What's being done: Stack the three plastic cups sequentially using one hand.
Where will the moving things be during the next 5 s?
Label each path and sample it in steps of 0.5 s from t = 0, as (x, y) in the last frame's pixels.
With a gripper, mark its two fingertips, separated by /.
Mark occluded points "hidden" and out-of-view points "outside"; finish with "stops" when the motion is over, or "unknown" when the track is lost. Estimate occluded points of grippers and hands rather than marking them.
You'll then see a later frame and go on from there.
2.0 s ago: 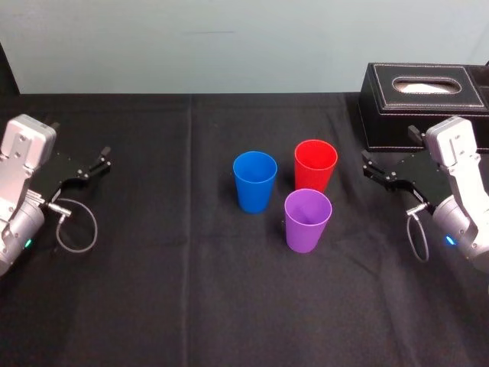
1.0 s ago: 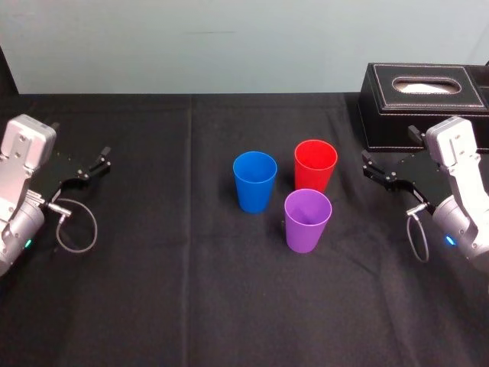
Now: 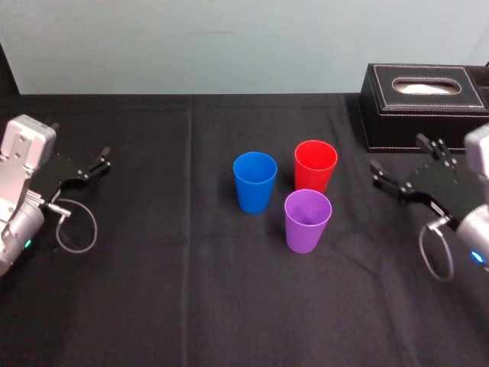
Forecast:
purple plastic cup: (307, 219) (307, 219) (307, 219) (307, 219) (308, 219) (307, 219) (306, 219) (306, 219) (307, 213) (318, 180) (322, 143)
robot's right gripper: (373, 158)/(416, 136) (355, 221)/(392, 194) (314, 245)/(348, 213) (297, 233)/(331, 202) (289, 224)/(324, 196) (286, 217)/(322, 190) (279, 217)/(314, 189) (279, 216)/(313, 190) (283, 210)/(311, 189) (296, 168)/(324, 148) (303, 119)/(332, 101)

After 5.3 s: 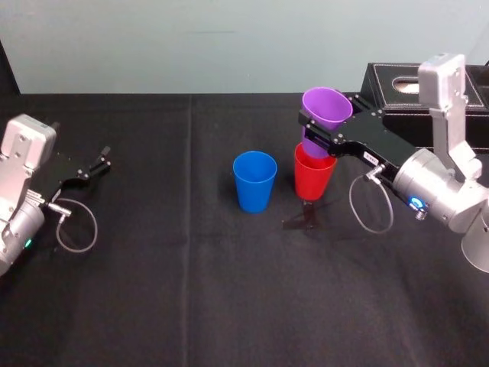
purple plastic cup: (324, 121) (322, 126) (320, 134) (317, 144) (316, 151) (315, 160) (315, 163) stops
robot's right gripper: (301, 109)/(330, 93) (299, 114)/(328, 99) (299, 121)/(327, 107) (297, 133)/(324, 118) (296, 141)/(323, 126) (295, 142)/(323, 127) (292, 145)/(328, 124) (293, 142)/(330, 119) (278, 190)/(315, 162) (257, 212)/(297, 185) (246, 202)/(288, 181)

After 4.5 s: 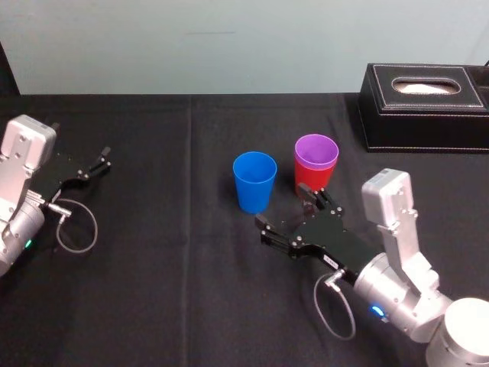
blue plastic cup: (254, 181) (254, 181) (254, 181) (254, 181) (254, 180) (254, 180) (254, 180) (252, 180) (263, 158) (274, 135) (313, 122)
robot's right gripper: (257, 212)/(297, 185) (246, 202)/(288, 181) (240, 191)/(281, 173) (228, 185)/(268, 168) (226, 180)/(266, 163) (227, 173)/(268, 157) (227, 173)/(267, 157) (232, 171)/(263, 158) (234, 157)/(265, 141) (251, 129)/(281, 108) (293, 105)/(323, 88)

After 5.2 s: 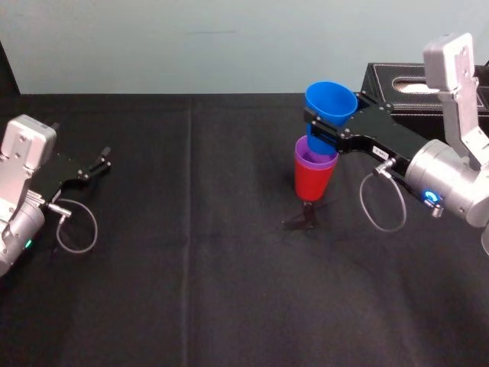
blue plastic cup: (329, 116) (328, 121) (326, 127) (324, 127) (322, 128) (320, 138) (318, 147) (317, 150) (317, 156) stops
robot's right gripper: (306, 107)/(336, 91) (313, 114)/(342, 99) (306, 117)/(335, 103) (304, 114)/(332, 100) (301, 116)/(330, 103) (299, 130)/(327, 116) (298, 138)/(326, 124) (298, 141)/(325, 127) (296, 142)/(328, 126) (295, 145)/(332, 125) (333, 136)/(376, 121)

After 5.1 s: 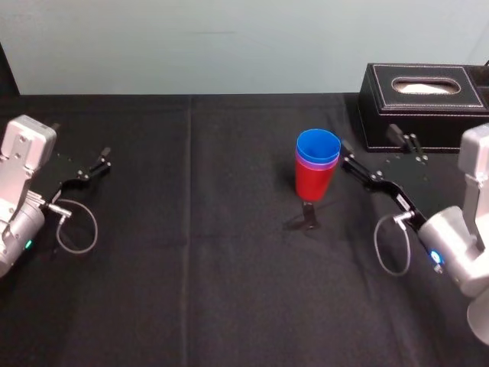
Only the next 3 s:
robot's right gripper: (342, 138)/(386, 124) (367, 160)/(415, 152) (365, 164)/(413, 155) stops

